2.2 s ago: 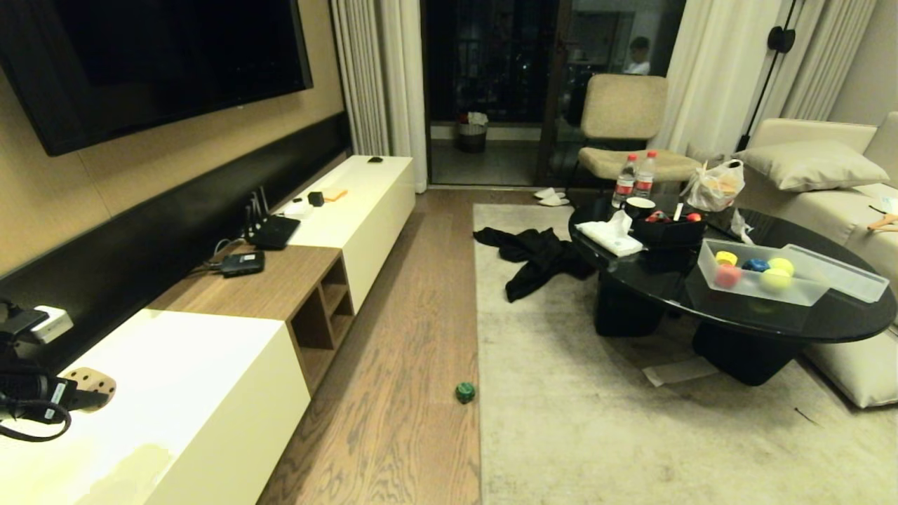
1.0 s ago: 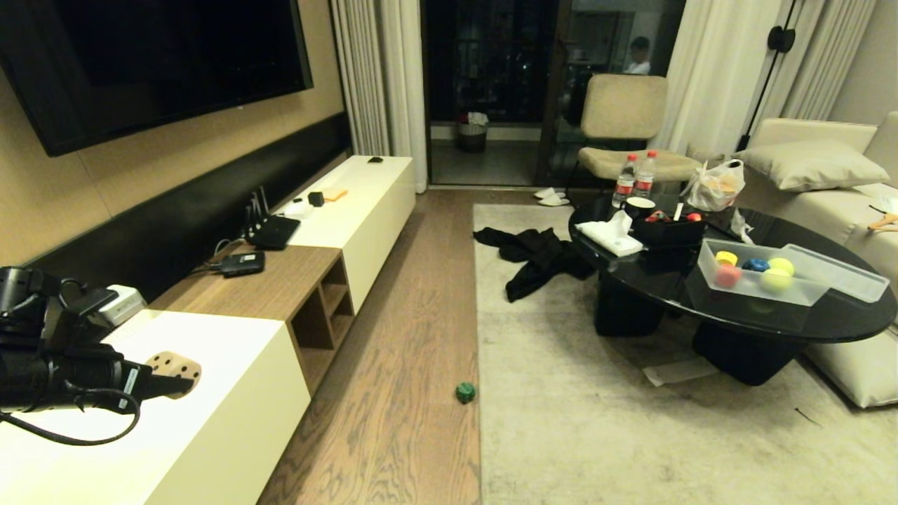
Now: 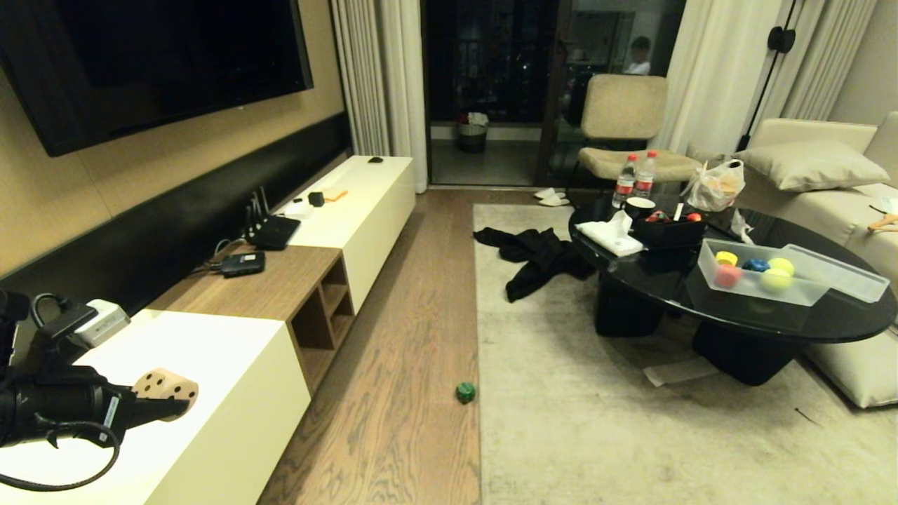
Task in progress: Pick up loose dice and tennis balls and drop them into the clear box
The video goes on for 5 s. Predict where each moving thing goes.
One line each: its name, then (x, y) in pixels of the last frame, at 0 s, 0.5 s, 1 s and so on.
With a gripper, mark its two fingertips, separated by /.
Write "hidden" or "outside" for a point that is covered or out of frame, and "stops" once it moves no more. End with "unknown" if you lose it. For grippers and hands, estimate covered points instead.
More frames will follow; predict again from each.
wooden die: (166, 394) (159, 396) (130, 410) (90, 436) (54, 466) (18, 495) (6, 504) hidden hidden hidden hidden
robot's left gripper: (190, 369)/(221, 378) (188, 369)/(220, 375) (177, 382)/(212, 389) (119, 417)/(164, 424) (56, 491)/(111, 503) outside outside outside outside outside outside

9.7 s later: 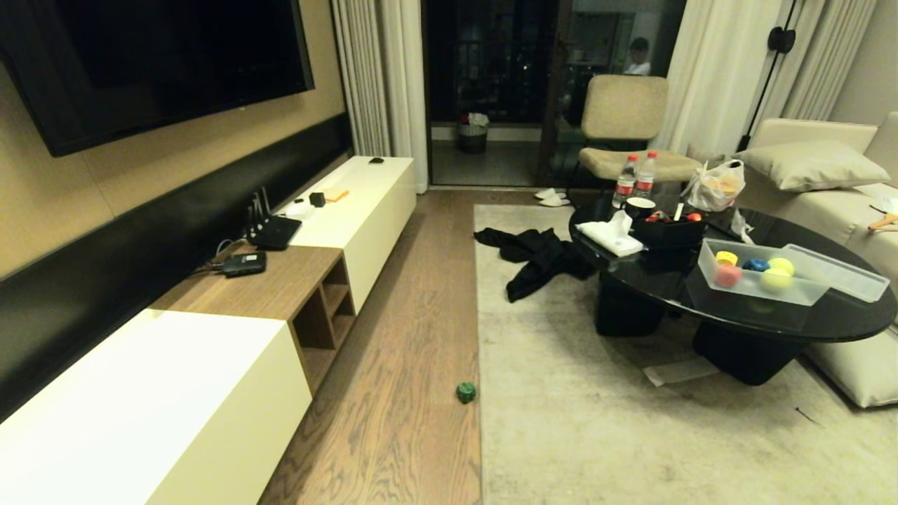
clear plastic box: (762, 274) (742, 274) (713, 278) (683, 278) (652, 276) (618, 276) (584, 276) (552, 276) (535, 276) (535, 280) (541, 301)
tennis ball: (775, 281) (754, 281) (724, 285) (693, 285) (662, 283) (628, 283) (595, 283) (563, 283) (546, 283) (546, 288) (554, 310)
red die: (727, 276) (707, 277) (676, 279) (645, 280) (615, 279) (583, 278) (550, 278) (518, 278) (501, 278) (501, 282) (504, 302)
yellow die: (725, 261) (705, 261) (676, 265) (648, 265) (619, 264) (589, 264) (558, 264) (529, 264) (514, 264) (514, 268) (518, 286)

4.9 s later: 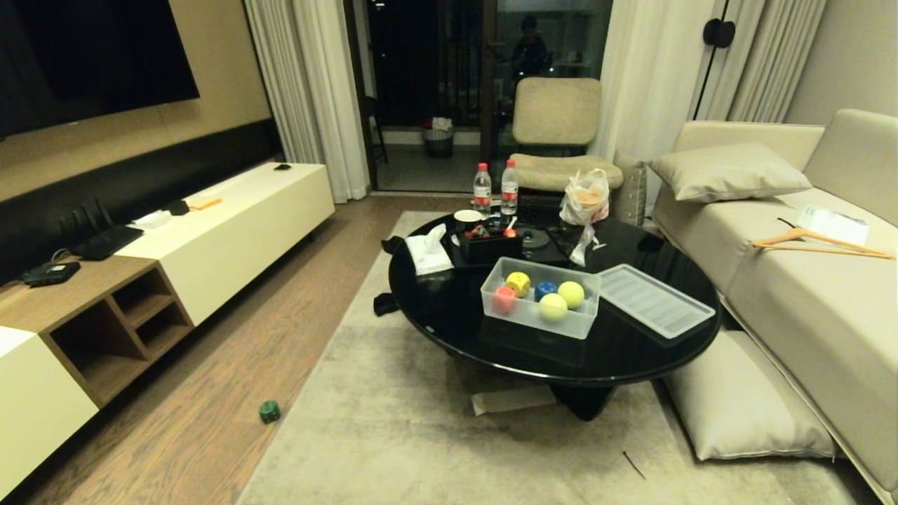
wooden die: hidden hidden hidden hidden hidden hidden (39, 229) (289, 195) (411, 259) (461, 300) (511, 339)
clear plastic box: (540, 297) (548, 324) (559, 357) (570, 389) (574, 404) stops
tennis ball: (553, 306) (561, 335) (573, 370) (585, 404) (591, 419) stops
red die: (504, 299) (506, 325) (511, 357) (517, 388) (519, 403) stops
yellow die: (518, 283) (522, 306) (528, 334) (533, 360) (535, 372) stops
robot's left gripper: outside outside outside outside outside outside (60, 186)/(116, 192) (318, 169)/(350, 175) (422, 231)/(448, 242) (482, 282)/(506, 296) (514, 302)/(538, 318)

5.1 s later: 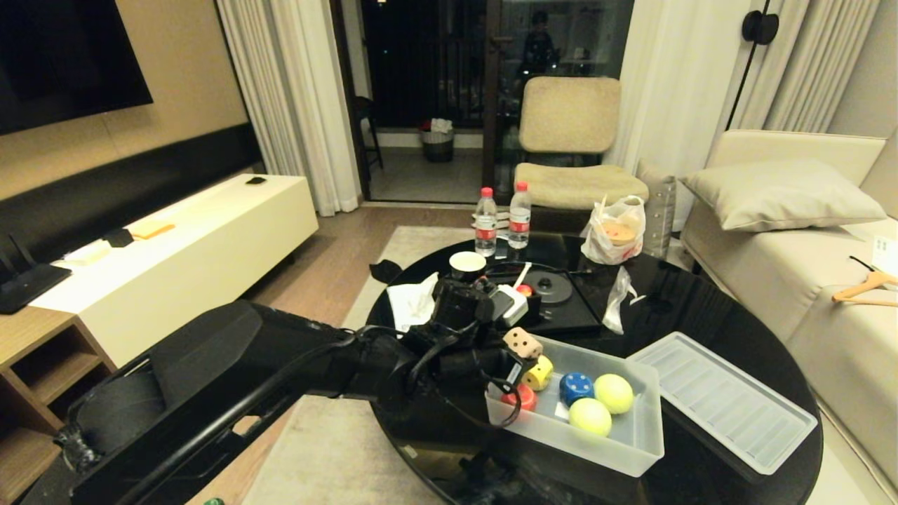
wooden die: (522, 345) (542, 369) (556, 386) (557, 394) (556, 394) (557, 396) (551, 405) stops
tennis ball: (591, 419) (591, 419) (591, 419) (591, 419) (591, 419) (591, 420) (602, 427) stops
robot's left gripper: (523, 307)/(548, 323) (546, 329)/(571, 347) (553, 341)/(578, 360) (555, 352)/(580, 371) (555, 353)/(579, 373) (556, 355)/(580, 375) (550, 350)/(588, 381) (554, 314)/(605, 349) (528, 233)/(553, 242) (405, 191)/(406, 191) (277, 252)/(278, 252)

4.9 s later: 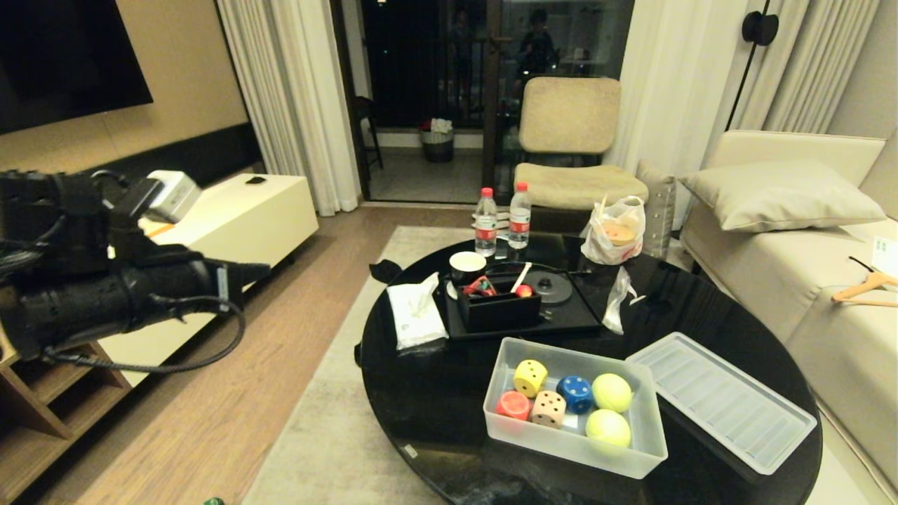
robot's left gripper: (295, 239)/(297, 239) (178, 334)/(179, 334) (100, 436)/(102, 436) outside outside outside outside outside outside outside outside

